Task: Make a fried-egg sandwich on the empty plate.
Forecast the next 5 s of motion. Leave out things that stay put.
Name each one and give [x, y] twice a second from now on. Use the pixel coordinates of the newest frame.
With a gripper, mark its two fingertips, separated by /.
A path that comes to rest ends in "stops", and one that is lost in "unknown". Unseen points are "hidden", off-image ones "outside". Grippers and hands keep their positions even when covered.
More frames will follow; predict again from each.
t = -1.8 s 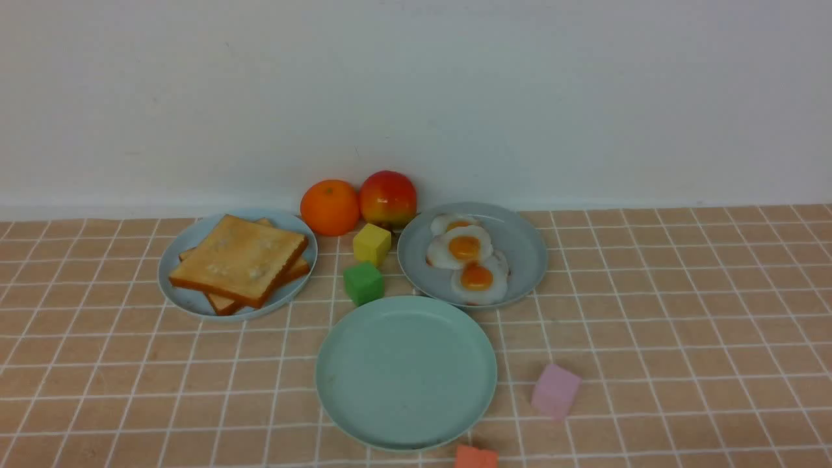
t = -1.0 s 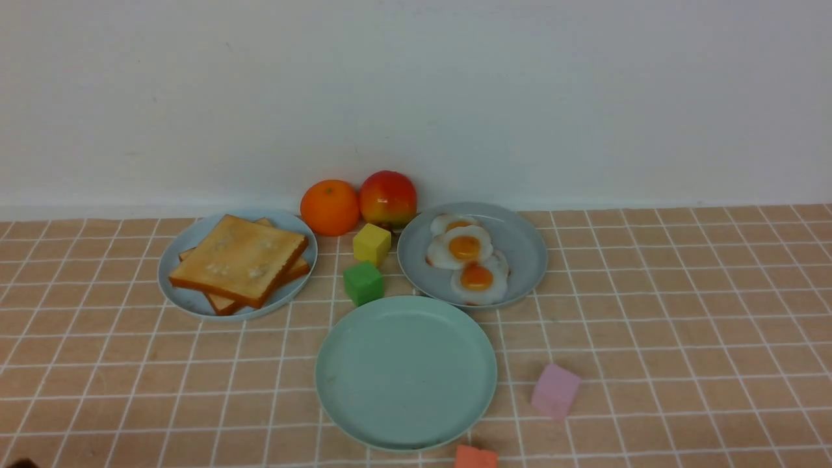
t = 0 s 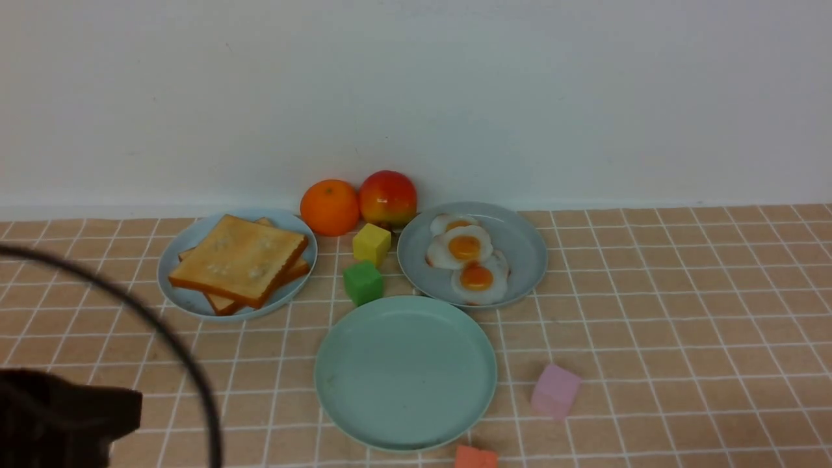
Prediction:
toast slice with pale spots: [239, 259] [239, 259] [239, 259] [238, 259] [234, 253] [301, 264] [387, 327] [410, 368] stops
robot's left gripper: [129, 412]/[129, 412] [219, 358]/[219, 358] [255, 242]/[271, 247] [242, 264]/[283, 284] [245, 267]/[272, 281] [286, 212]/[299, 220] [427, 360]/[437, 374] [417, 377]/[428, 397] [385, 333]/[432, 381] [288, 329]/[288, 329] [234, 349]/[234, 349]
robot's right gripper: outside outside outside outside outside outside outside outside [782, 360]/[823, 351] [627, 265]/[636, 263] [493, 235]/[516, 233]

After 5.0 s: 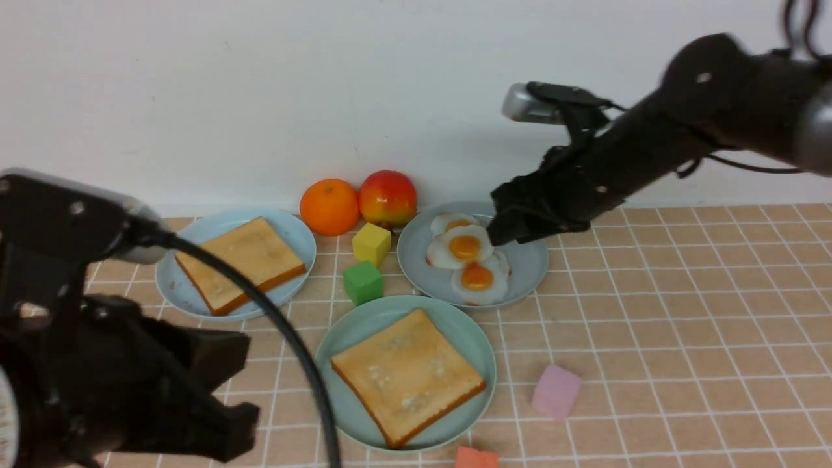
fried egg: [460, 248] [460, 248] [460, 248] [460, 248] [458, 248] [466, 238] [471, 245] [441, 298] [406, 351] [414, 371] [416, 374]
robot's left gripper: [234, 349]/[234, 349] [271, 321]/[271, 321] [360, 275]/[360, 275] [361, 268]/[361, 268] [364, 266]/[364, 266] [364, 265]/[364, 265] [353, 264]/[354, 264] [292, 312]/[292, 312] [250, 329]/[251, 329] [256, 336]/[257, 337] [266, 317]/[266, 317]
robot's right gripper: [493, 235]/[516, 233] [491, 230]/[521, 232] [478, 228]/[505, 234] [469, 228]/[495, 236] [465, 226]/[488, 234] [474, 223]/[481, 226] [496, 180]/[501, 182] [439, 277]/[445, 279] [422, 308]/[428, 311] [460, 326]/[495, 333] [633, 248]/[634, 248]

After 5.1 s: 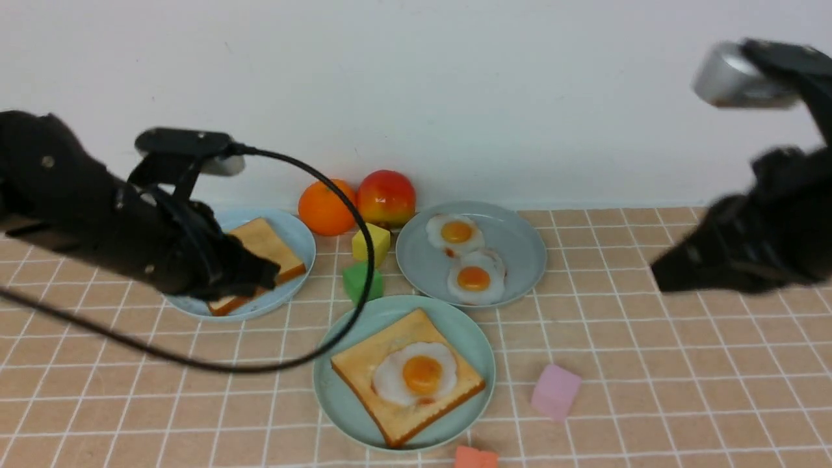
toast slice: [242, 266] [242, 266] [242, 266] [242, 266] [246, 265] [268, 277] [313, 301] [390, 340] [404, 365] stops
robot's left gripper: [254, 291]/[254, 291] [227, 279]/[242, 291] [247, 246]/[267, 268] [262, 256]/[279, 279] [275, 273]/[282, 284] [252, 230]/[254, 232] [414, 333]/[416, 336] [450, 351]/[452, 354] [447, 382]/[448, 385] [444, 369]/[457, 395] [447, 326]/[469, 358]
robot's right gripper: [658, 272]/[659, 272] [722, 337]/[724, 337] [717, 337]/[719, 336] [713, 339]/[716, 338] [707, 342]/[710, 341] [714, 343]/[717, 341] [830, 375]/outside outside outside stops

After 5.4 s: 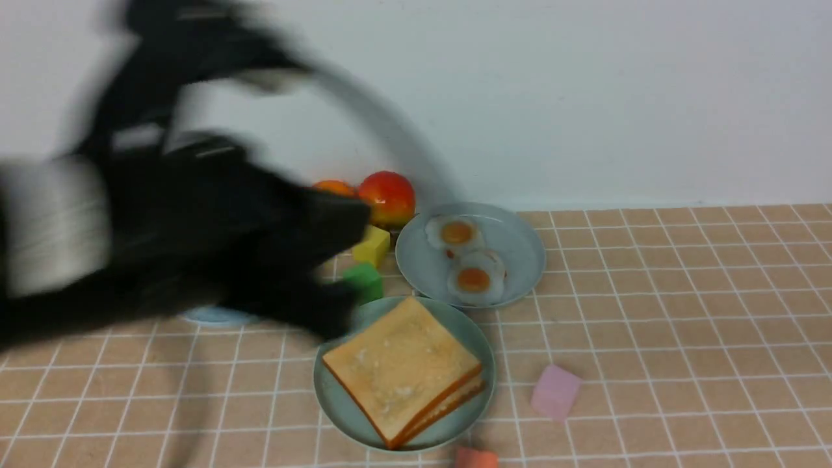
robot's left gripper: [365, 218]/[366, 219] [202, 413]/[202, 413] [212, 463]/[212, 463] outside outside outside outside [63, 396]/[63, 396] outside stops

